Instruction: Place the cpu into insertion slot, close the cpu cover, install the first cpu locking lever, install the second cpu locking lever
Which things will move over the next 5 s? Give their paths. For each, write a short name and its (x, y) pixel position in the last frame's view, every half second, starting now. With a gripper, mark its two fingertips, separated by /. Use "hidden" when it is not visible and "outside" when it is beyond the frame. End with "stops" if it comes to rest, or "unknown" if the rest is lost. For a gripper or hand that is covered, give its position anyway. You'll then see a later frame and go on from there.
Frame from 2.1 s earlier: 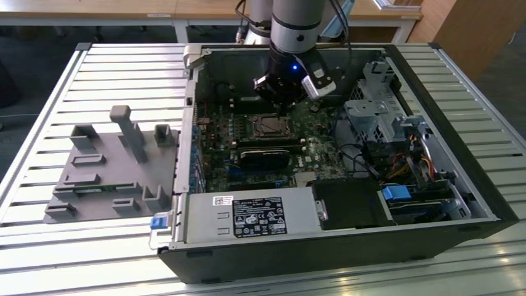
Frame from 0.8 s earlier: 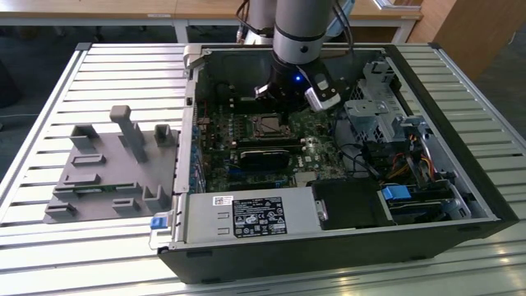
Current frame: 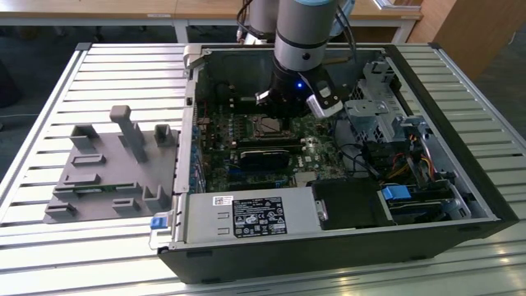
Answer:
gripper: (289, 140)/(288, 140) (287, 142)/(286, 142) (278, 143)/(277, 143) (272, 145)/(271, 145) (271, 147)/(270, 147) (270, 148)/(269, 148) (269, 149)/(268, 149) (267, 149)/(266, 149) stops

